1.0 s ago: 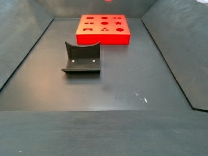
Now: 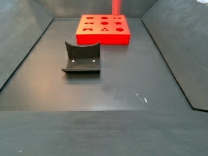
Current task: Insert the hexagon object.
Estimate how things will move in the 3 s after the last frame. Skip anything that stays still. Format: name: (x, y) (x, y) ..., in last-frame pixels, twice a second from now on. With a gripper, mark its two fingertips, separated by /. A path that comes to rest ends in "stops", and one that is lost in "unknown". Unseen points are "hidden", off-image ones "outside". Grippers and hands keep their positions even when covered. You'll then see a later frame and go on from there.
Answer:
red hexagonal peg: (116, 7) (118, 11) (120, 14) (121, 15) stops
robot gripper: outside outside outside (117, 1)/(127, 2) (117, 1)/(127, 2) (118, 3)/(128, 4) (117, 9)/(126, 10)

